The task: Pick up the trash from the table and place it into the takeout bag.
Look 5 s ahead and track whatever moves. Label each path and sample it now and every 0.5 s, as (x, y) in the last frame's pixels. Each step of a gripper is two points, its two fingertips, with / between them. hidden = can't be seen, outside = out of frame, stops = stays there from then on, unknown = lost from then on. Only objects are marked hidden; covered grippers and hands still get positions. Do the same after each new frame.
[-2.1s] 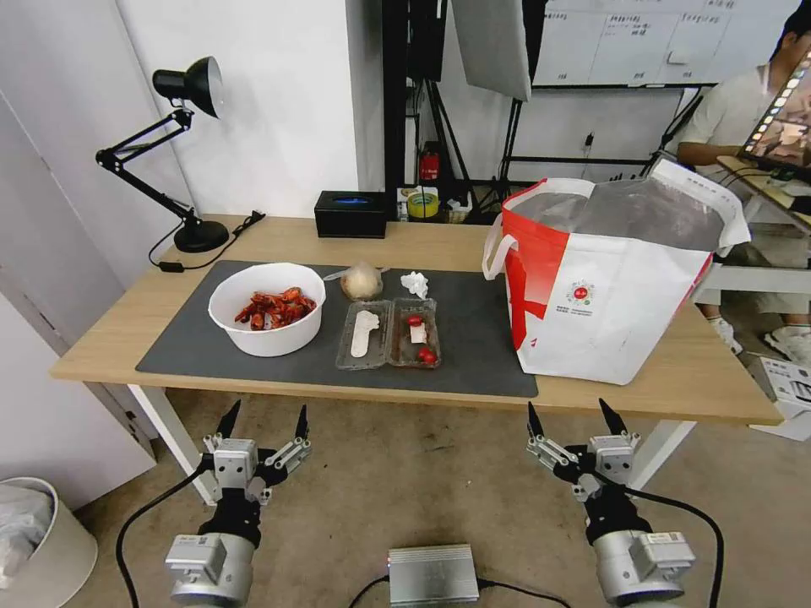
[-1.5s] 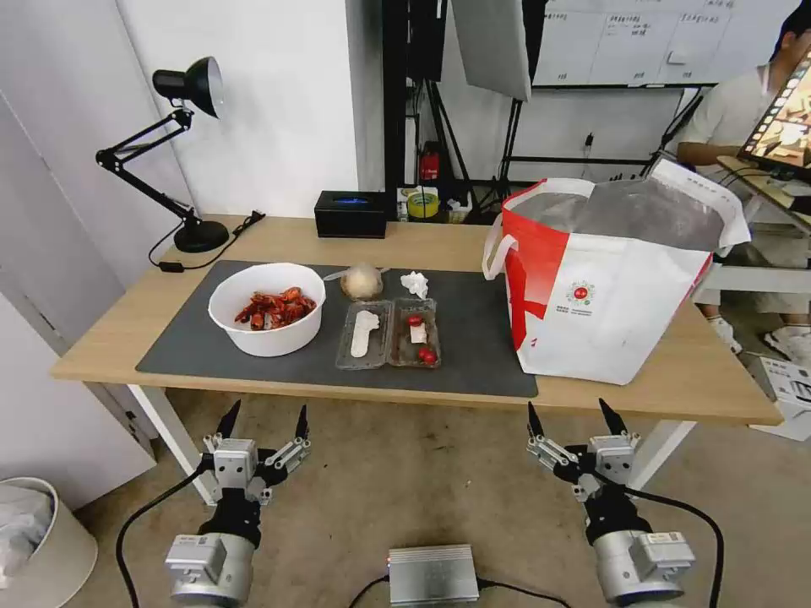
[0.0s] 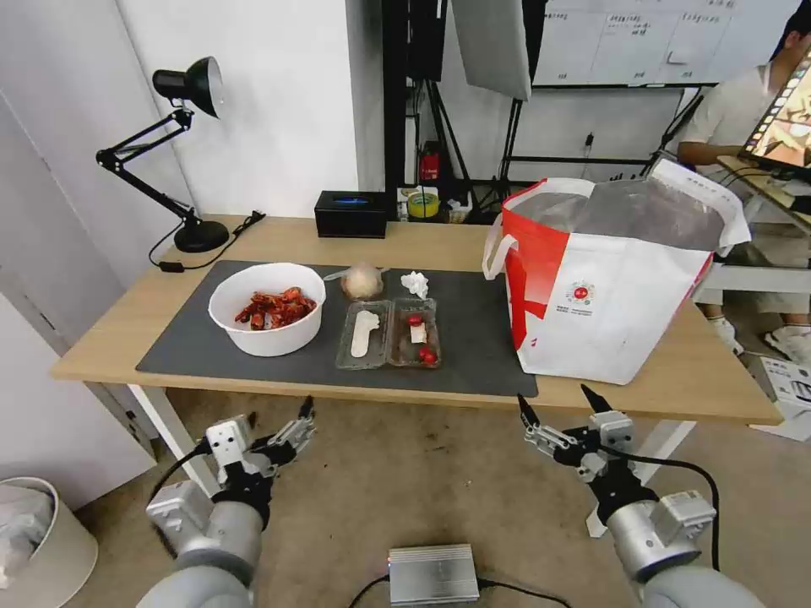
clear plastic clamshell box: (389, 333) (389, 333) (389, 333) (389, 333) (389, 333) (389, 333) (390, 332) (396, 330) (407, 328) stops
robot's left gripper: (245, 417)/(304, 399) (336, 405)/(364, 367) (364, 380)/(390, 340) (378, 377)/(404, 338) (381, 376)/(408, 337) (375, 374)/(401, 335) (373, 368)/(396, 327) (368, 352)/(389, 311) (374, 339)/(397, 299) (414, 337)/(438, 298) (412, 337)/(444, 304)
robot's right gripper: (582, 391)/(521, 400) (572, 386)/(513, 397) (575, 389)/(516, 399) (583, 389)/(523, 398) (586, 391)/(526, 399) (584, 393)/(524, 401) (584, 396)/(524, 404) (577, 401)/(517, 410) (574, 404)/(515, 413) (578, 406)/(518, 415) (587, 407)/(526, 415)

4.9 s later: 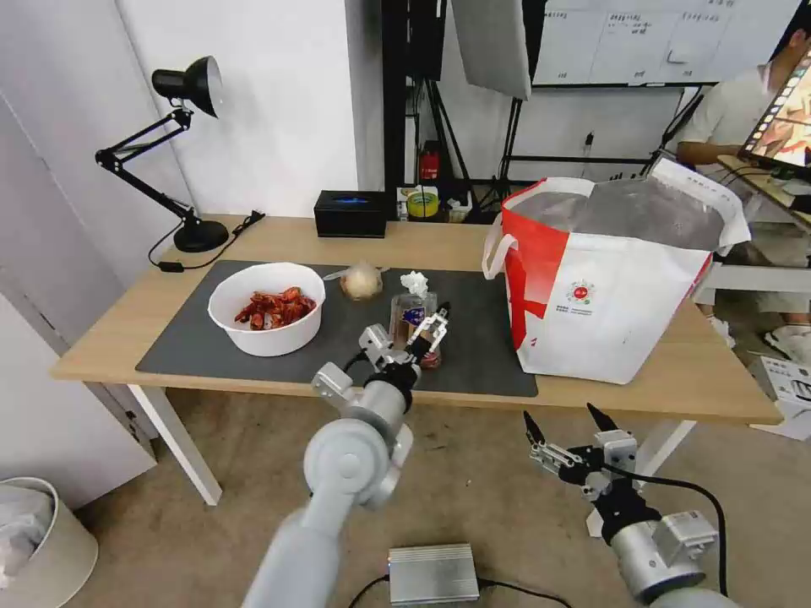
robot's left gripper: (422, 340)/(450, 304) (386, 304)/(419, 306) (412, 323)/(419, 327) (417, 333)/(417, 333) (411, 332)/(412, 332) (411, 337)/(411, 337) (412, 338)/(412, 338) stops
robot's right gripper: (587, 407)/(526, 416) (581, 391)/(524, 396) (566, 344)/(521, 341) (563, 343)/(519, 340) (543, 328)/(508, 313) (496, 326)/(463, 309) (475, 323)/(441, 303) (462, 316)/(426, 297) (450, 326)/(414, 306) (443, 323)/(407, 304) (438, 325)/(403, 305)

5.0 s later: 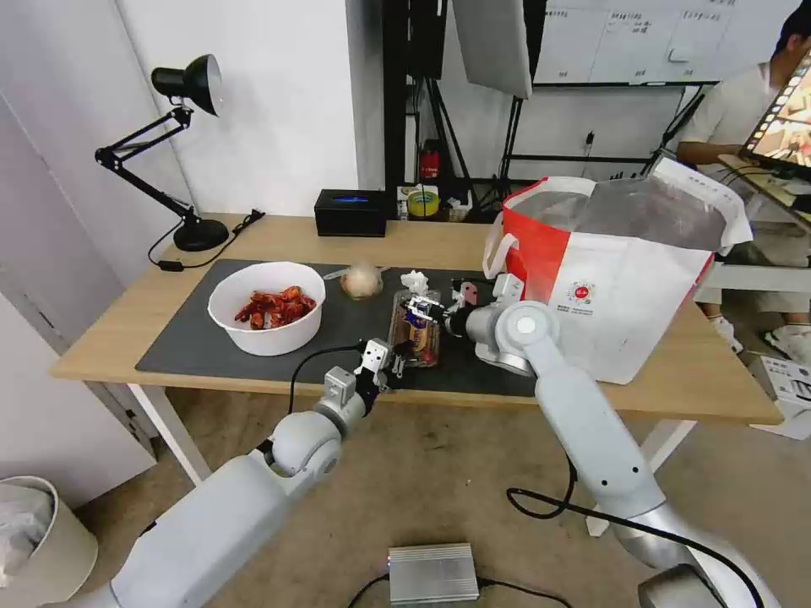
clear plastic clamshell box: (413, 328) (413, 328) (412, 327) (409, 327) (409, 328) (408, 328) (407, 327) (419, 293) (479, 207) (547, 168) (612, 168)
robot's left gripper: (411, 343)/(411, 343) (412, 344)/(413, 344) (409, 342)/(409, 342) (409, 341)/(409, 341) (406, 340)/(406, 340) (381, 331)/(381, 331) (340, 330)/(355, 334) (307, 356)/(350, 361) (290, 359)/(346, 366) (289, 360)/(345, 367) (299, 360)/(354, 366)
robot's right gripper: (438, 325)/(403, 305) (433, 326)/(397, 307) (428, 327)/(399, 311) (423, 324)/(413, 318) (423, 324)/(423, 324) (421, 323)/(421, 323) (416, 318)/(416, 318) (428, 291)/(428, 290) (478, 188)/(478, 188) (568, 139)/(568, 138) (642, 143)/(641, 143)

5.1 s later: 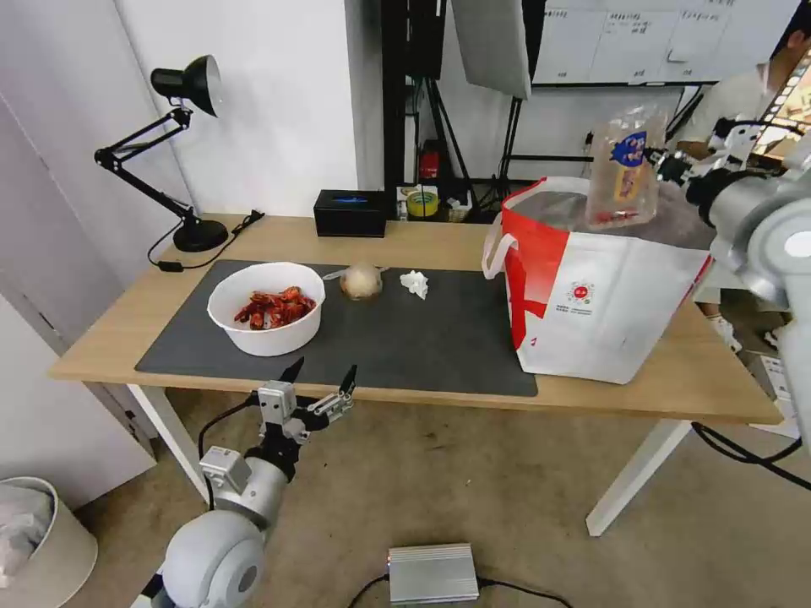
robot's left gripper: (300, 361)/(355, 367) (306, 364)/(360, 370) (305, 363)/(359, 370) (296, 355)/(351, 361) (279, 348)/(337, 358) (261, 362)/(318, 373) (245, 378)/(302, 381) (246, 384)/(303, 387) (247, 380)/(304, 383) (250, 375)/(308, 379) (254, 379)/(311, 383)
robot's right gripper: (645, 148)/(645, 148) (639, 178)/(639, 178) (642, 184)/(625, 179) (635, 172)/(592, 161) (588, 247)/(530, 264) (583, 330)/(524, 348) (579, 371)/(520, 389) (572, 382)/(513, 398) (572, 384)/(514, 400) (535, 366)/(481, 382) (494, 302)/(445, 315)

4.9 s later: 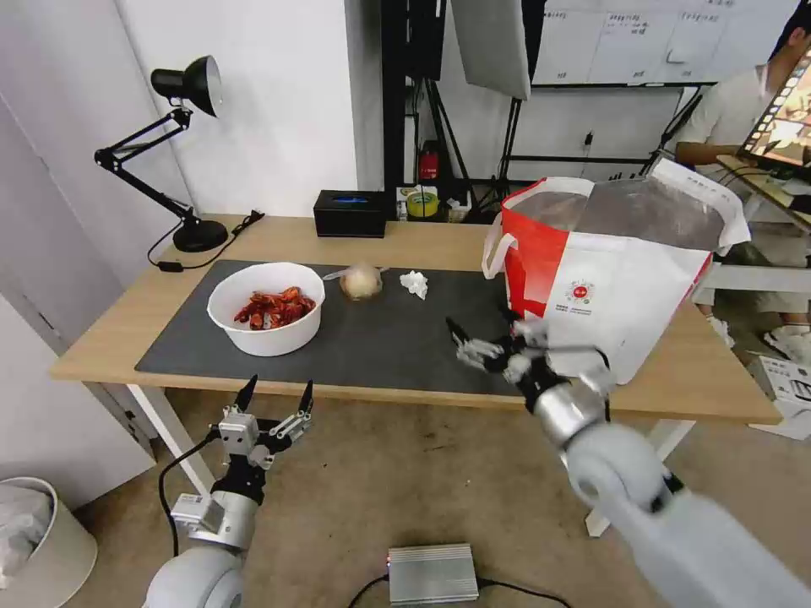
crumpled white tissue: (414, 284) (414, 284) (414, 284) (414, 284) (414, 284) (414, 284) (415, 282) (418, 277) (450, 253) (522, 202) (595, 151)
robot's left gripper: (255, 379)/(312, 383) (246, 384)/(303, 387) (244, 389)/(302, 393) (243, 390)/(302, 393) (244, 392)/(303, 396) (245, 393)/(304, 396) (244, 392)/(304, 395) (245, 391)/(304, 395) (243, 393)/(303, 396) (253, 393)/(313, 397) (259, 389)/(320, 395)
robot's right gripper: (499, 311)/(449, 326) (457, 273)/(410, 281) (437, 258)/(394, 262) (431, 265)/(390, 270) (436, 275)/(396, 280) (437, 281)/(397, 285) (427, 281)/(402, 284) (417, 276)/(415, 276) (440, 295)/(440, 295) (507, 293)/(506, 293) (590, 176)/(589, 176)

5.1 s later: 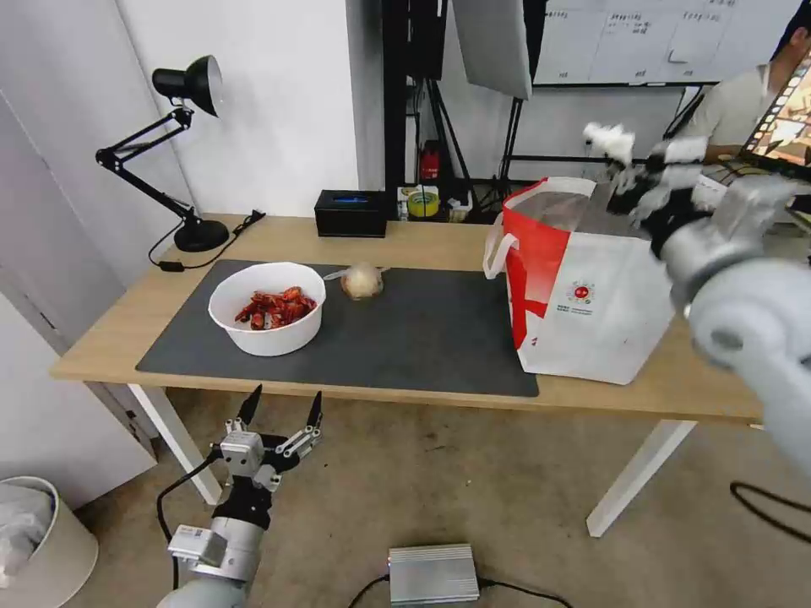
crumpled white tissue: (610, 141) (636, 174) (625, 189) (621, 196) hidden hidden hidden hidden hidden hidden hidden
robot's right gripper: (606, 159)/(606, 159) (631, 186)/(631, 186) (623, 202)/(623, 202) (634, 206)/(608, 205) (638, 193)/(578, 192) (571, 189)/(518, 199) (536, 294)/(484, 312) (545, 377)/(490, 389) (546, 395)/(491, 406) (546, 396)/(491, 406) (516, 349)/(465, 360)

